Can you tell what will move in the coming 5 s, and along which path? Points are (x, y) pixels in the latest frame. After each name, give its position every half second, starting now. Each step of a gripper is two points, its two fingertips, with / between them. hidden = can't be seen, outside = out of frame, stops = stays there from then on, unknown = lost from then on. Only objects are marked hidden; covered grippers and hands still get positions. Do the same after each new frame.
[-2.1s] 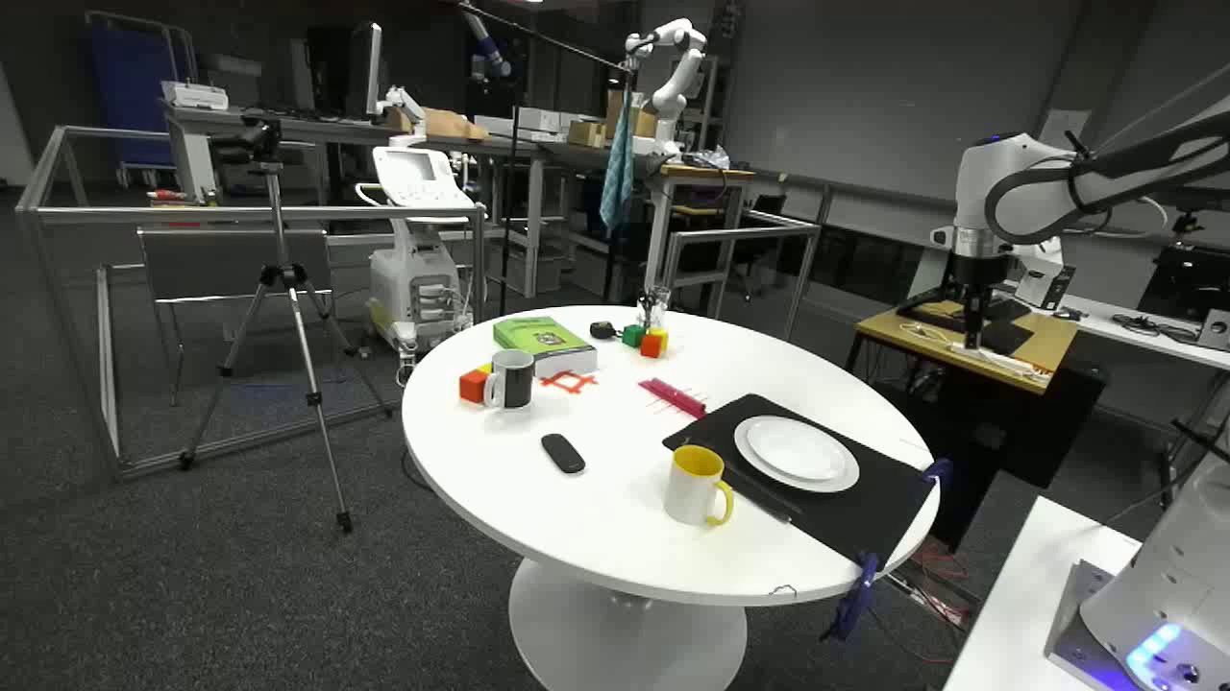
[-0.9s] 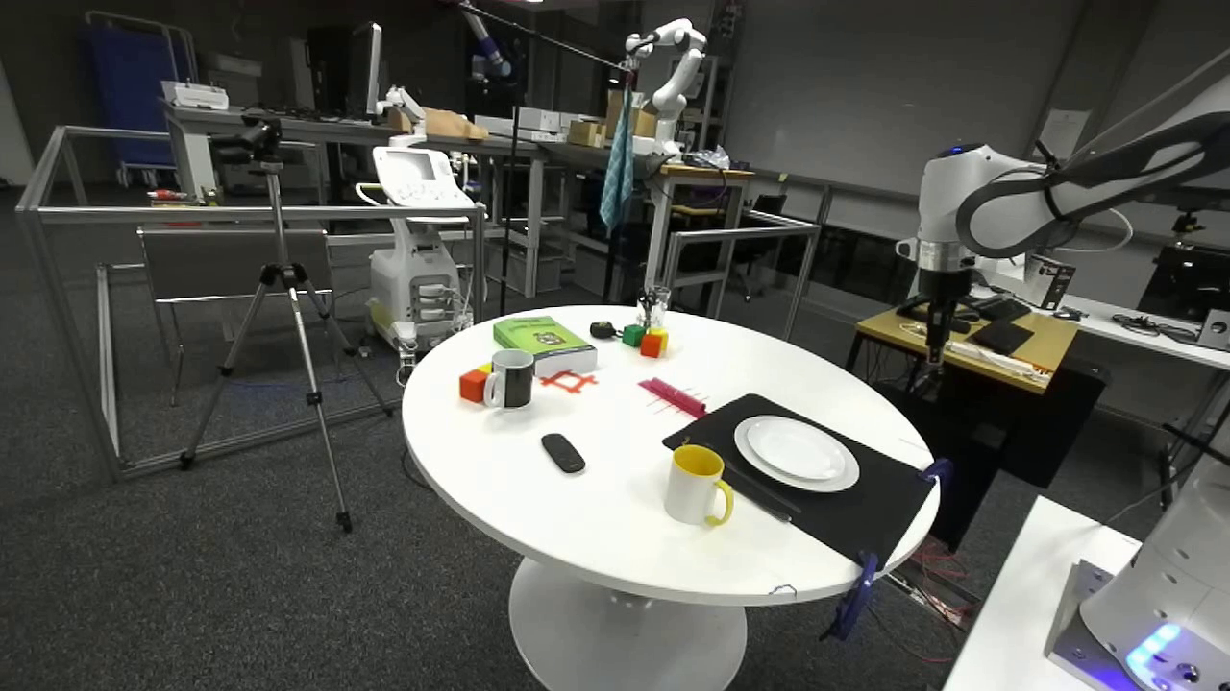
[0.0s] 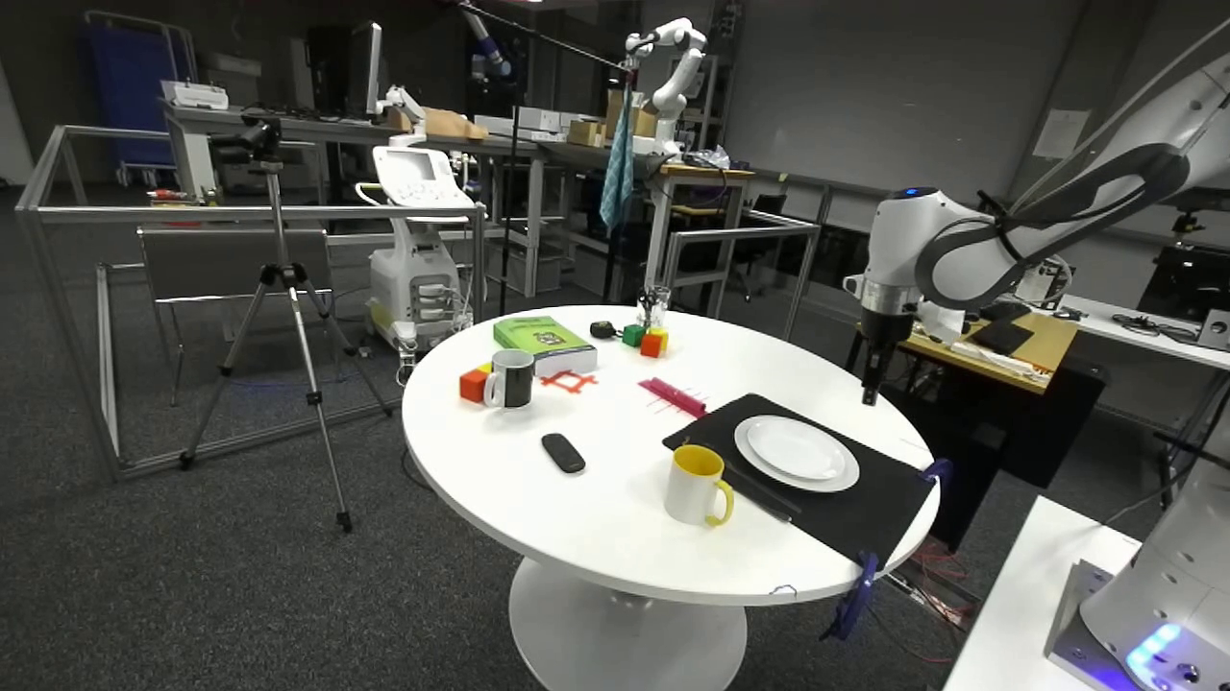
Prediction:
gripper: (877, 379)/(868, 403) (861, 410)/(840, 427) (839, 409)/(816, 423) (839, 410)/(816, 425) (828, 425)/(805, 438) (810, 440)/(787, 453) (799, 452)/(778, 464) (791, 459)/(770, 472) (776, 464)/(754, 478) (764, 470)/(744, 484) (757, 486)/(739, 501)

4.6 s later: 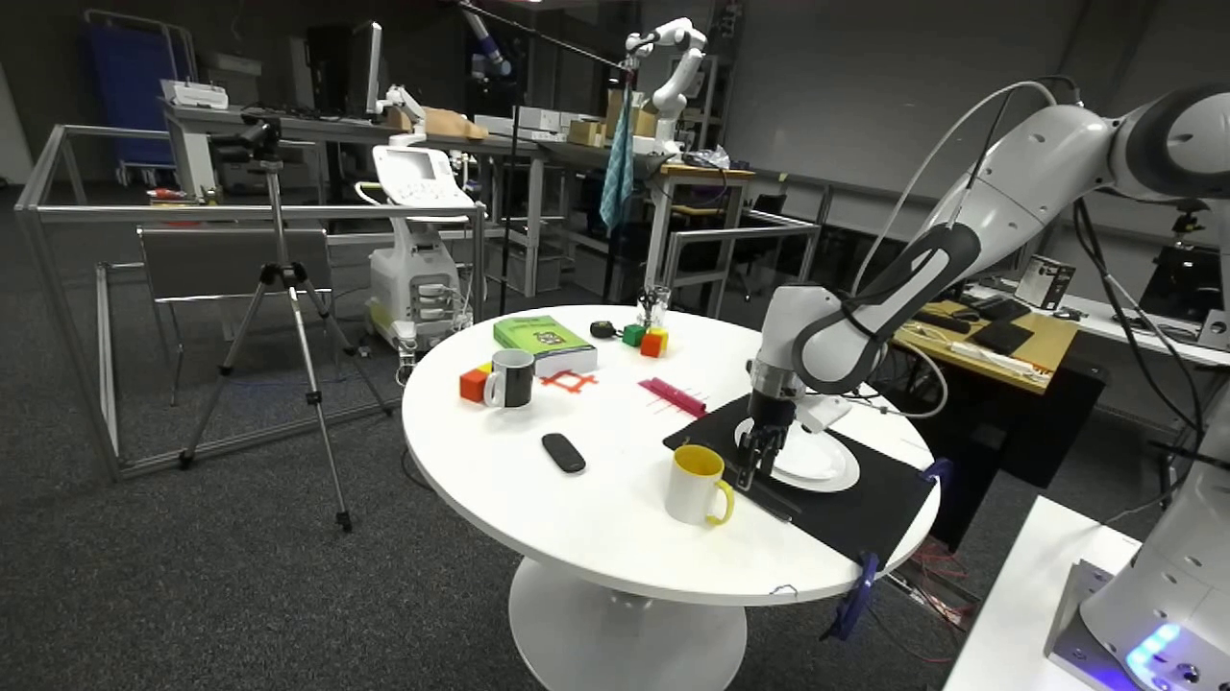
silver fork: (746, 478) (746, 478) (746, 478) (746, 478) (746, 478) (742, 472) (738, 463) (748, 446) (772, 430) (799, 420) (823, 417)
gripper: (763, 473)/(743, 487) (756, 487)/(738, 501) (745, 486)/(734, 494) (736, 489)/(734, 490) (736, 488)/(734, 489) (733, 478)/(731, 479) (733, 460)/(732, 461) (742, 444)/(741, 445) (762, 421)/(761, 422) (797, 412)/(796, 413) (827, 411)/(825, 411)

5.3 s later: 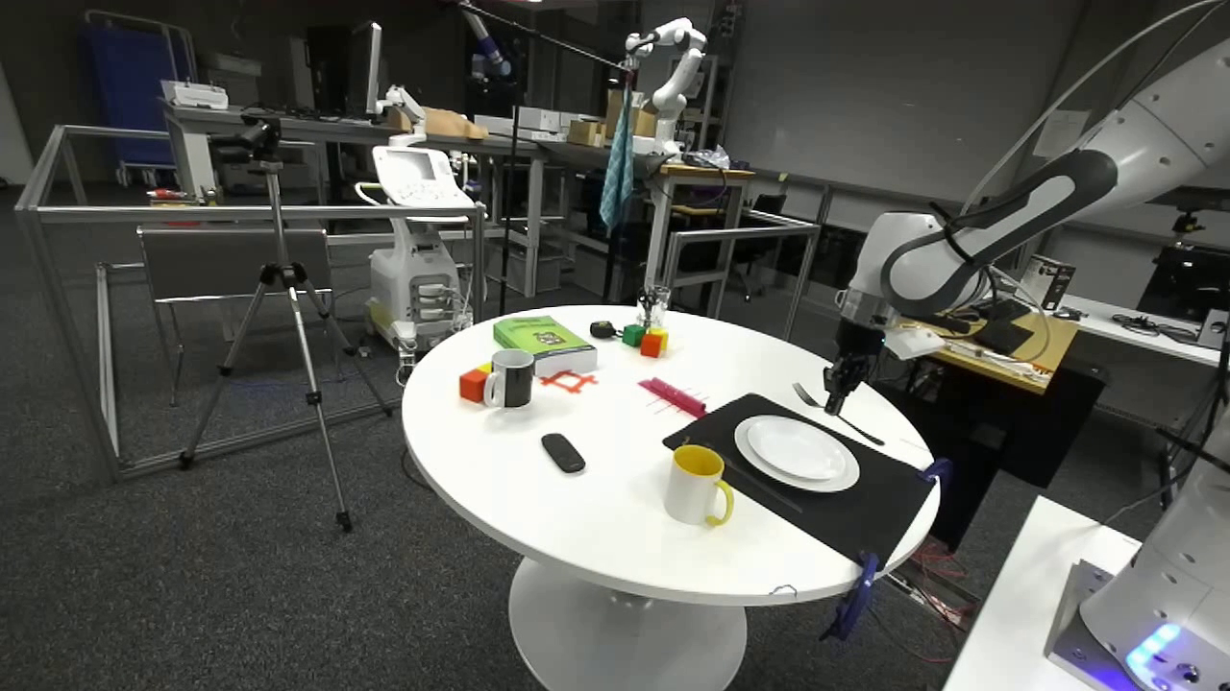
silver fork: (836, 415) (831, 421) (826, 428) (823, 436) (823, 447) (822, 448) (815, 455) stops
gripper: (831, 413)/(829, 413) (832, 418)/(831, 419) (825, 426)/(823, 427) (816, 436)/(814, 437) (819, 446)/(818, 447) (819, 448)/(818, 449) (811, 453)/(810, 454) stops

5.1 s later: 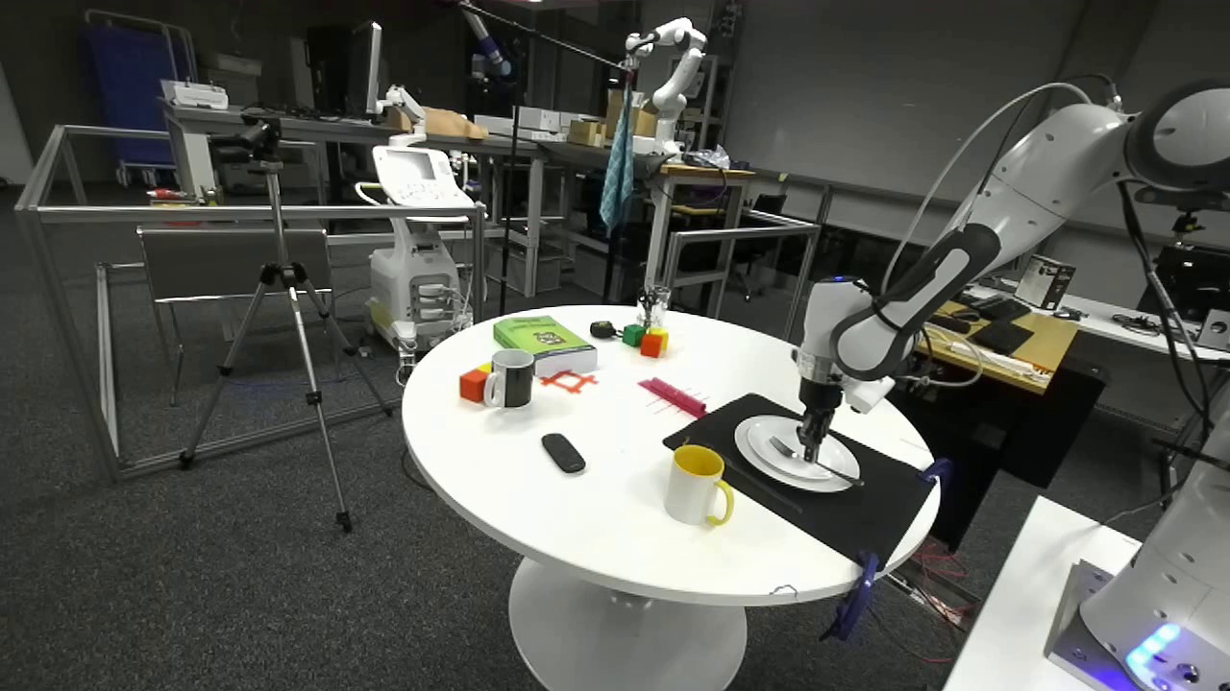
gripper: (810, 460)/(808, 461) (812, 458)/(806, 464) (817, 449)/(802, 465) (820, 447)/(803, 466) (824, 450)/(808, 469) (822, 463)/(803, 478) (827, 474)/(797, 486) (827, 478)/(789, 487) (832, 483)/(791, 489) stops

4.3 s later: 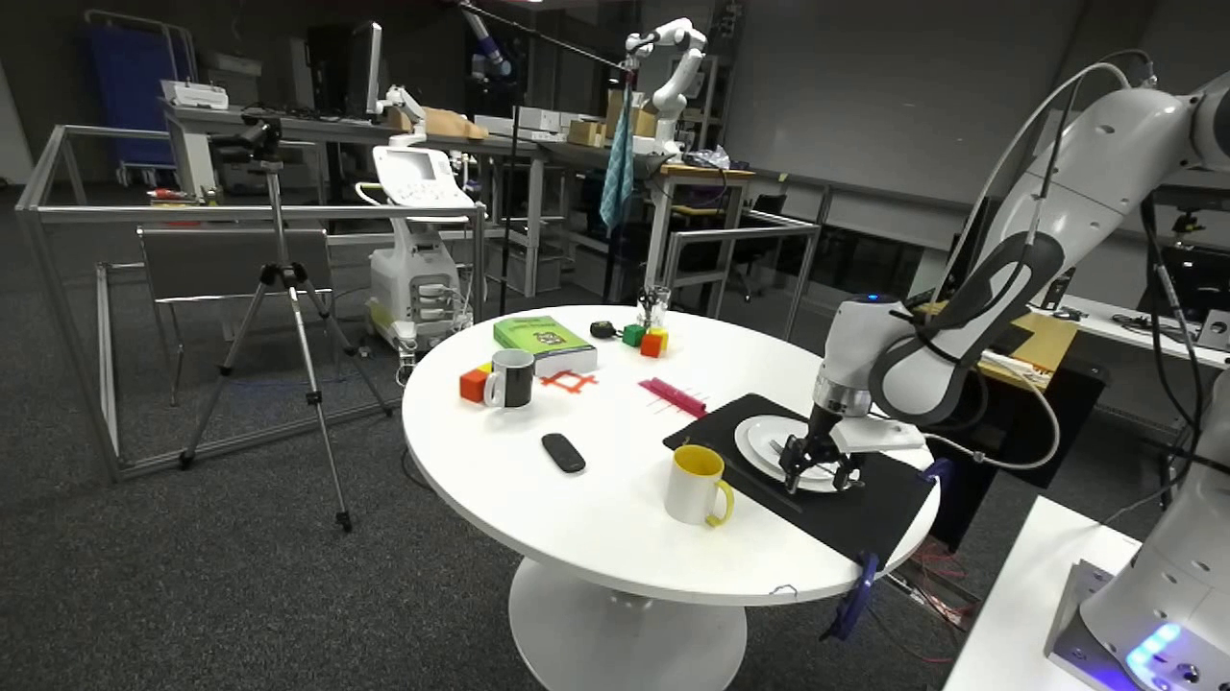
gripper: (833, 487)/(790, 490) (834, 489)/(791, 492) (829, 487)/(785, 487) (826, 496)/(781, 495) (824, 498)/(779, 498) (824, 498)/(779, 498) (822, 500)/(778, 501) (810, 503)/(779, 504) (790, 500)/(783, 500) stops

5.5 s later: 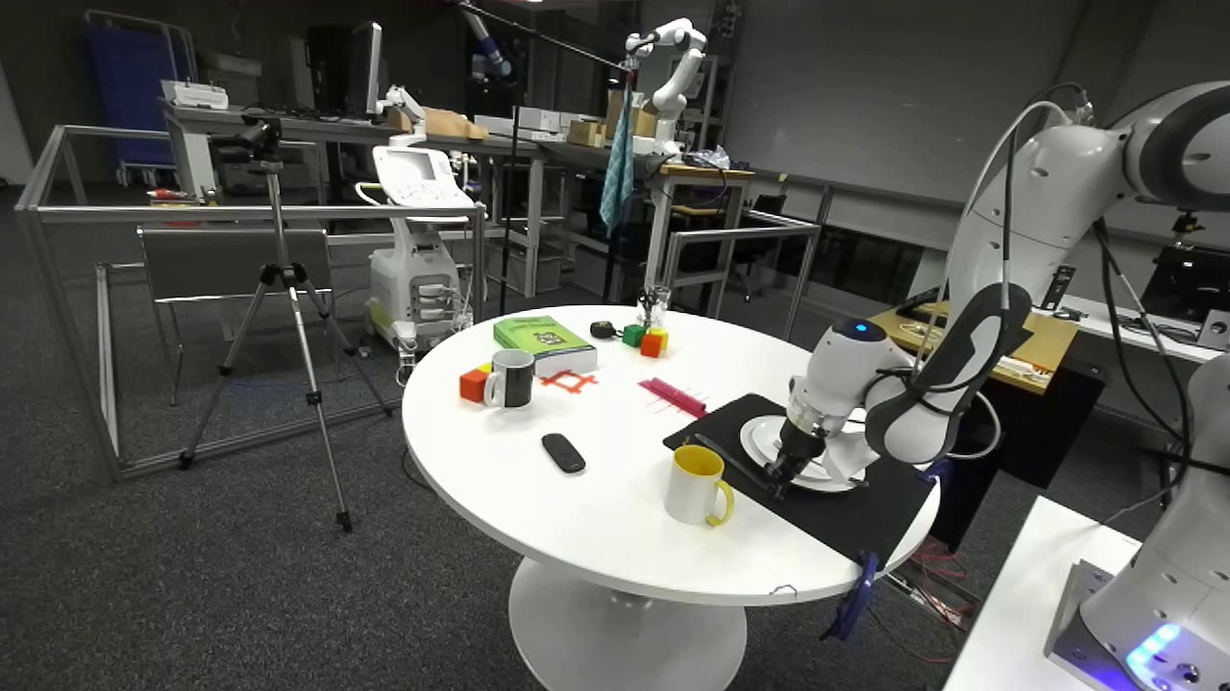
silver table knife: (744, 468) (739, 471) (736, 472) (738, 470) (745, 463) (751, 455) (777, 441) (790, 436) stops
gripper: (775, 491)/(770, 494) (773, 492)/(768, 495) (770, 494)/(767, 498) (770, 492)/(766, 495) (770, 484)/(767, 488) (780, 474)/(777, 477) (813, 459)/(810, 462) (828, 450)/(824, 454) stops

